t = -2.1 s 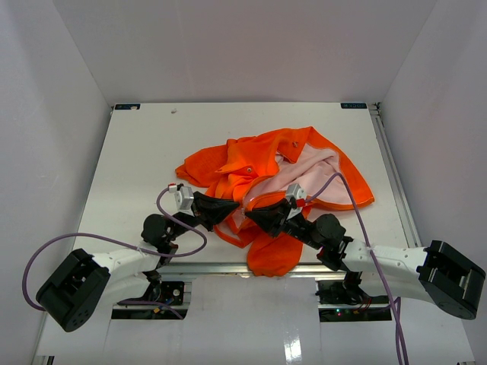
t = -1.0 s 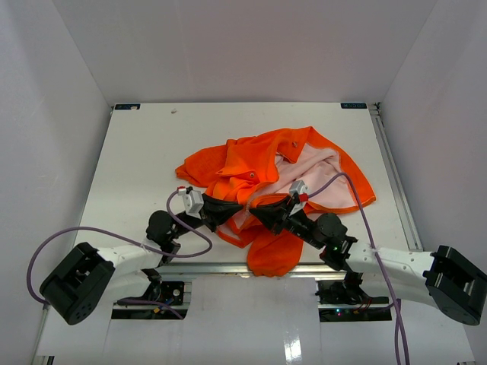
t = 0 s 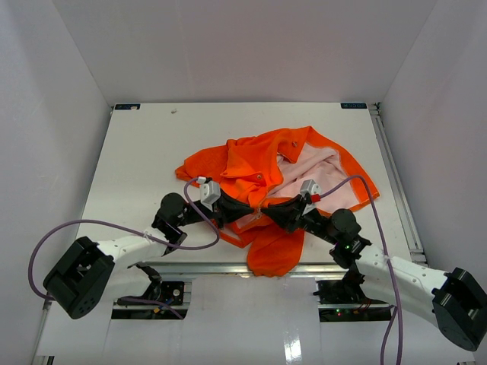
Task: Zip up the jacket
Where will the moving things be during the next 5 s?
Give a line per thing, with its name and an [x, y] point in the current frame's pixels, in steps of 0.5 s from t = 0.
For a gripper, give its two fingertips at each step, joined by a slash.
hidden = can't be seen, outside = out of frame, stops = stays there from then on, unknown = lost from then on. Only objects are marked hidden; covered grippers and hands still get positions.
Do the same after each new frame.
robot's right gripper: [262, 207]/[262, 207] [262, 207]/[262, 207] [260, 206]/[260, 206] [259, 208]/[259, 208] [260, 206]/[260, 206] [261, 201]/[261, 201] [258, 198]/[261, 194] [265, 190]/[273, 184] [257, 209]/[265, 202] [254, 225]/[262, 217] [251, 227]/[260, 221]

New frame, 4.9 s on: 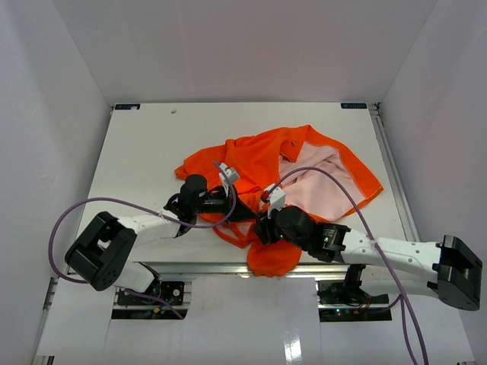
orange jacket: [278, 188] [278, 188] [278, 188] [278, 188] [278, 187] [276, 186] [276, 186] [276, 186] [275, 185] [272, 185] [265, 187]
robot's left gripper: [255, 215]/[255, 215] [255, 215]/[255, 215] [255, 214]/[255, 214] [255, 214]/[255, 214] [251, 204]/[251, 204] [241, 207]/[244, 209] [238, 208]/[246, 214] [245, 210]/[245, 210] [242, 209]/[242, 209] [237, 213]/[237, 213] [230, 213]/[230, 213]
robot's right gripper: [252, 228]/[261, 221] [250, 223]/[257, 219] [259, 218]/[259, 218] [261, 205]/[261, 205] [261, 189]/[261, 189] [250, 192]/[250, 192] [248, 201]/[248, 201] [246, 204]/[246, 204] [251, 191]/[251, 191] [253, 181]/[253, 181] [265, 163]/[265, 163]

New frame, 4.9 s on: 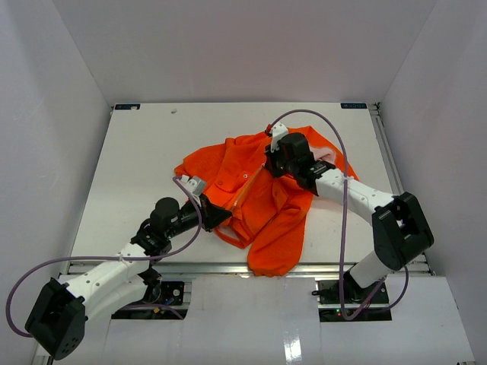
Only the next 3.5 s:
orange jacket: [266, 187] [260, 187] [260, 183] [260, 179] stops
robot's left gripper: [231, 213]/[231, 213] [223, 210]/[223, 210] [214, 206]/[214, 206] [193, 182]/[193, 182] [188, 173]/[189, 173] [196, 161]/[216, 163] [231, 177]/[250, 190] [232, 186]/[248, 202]
robot's right gripper: [267, 164]/[267, 164] [290, 143]/[290, 143] [315, 121]/[315, 121] [327, 113]/[327, 113] [327, 113]/[327, 113] [299, 127]/[323, 127] [294, 181]/[318, 179] [299, 183]/[322, 180]

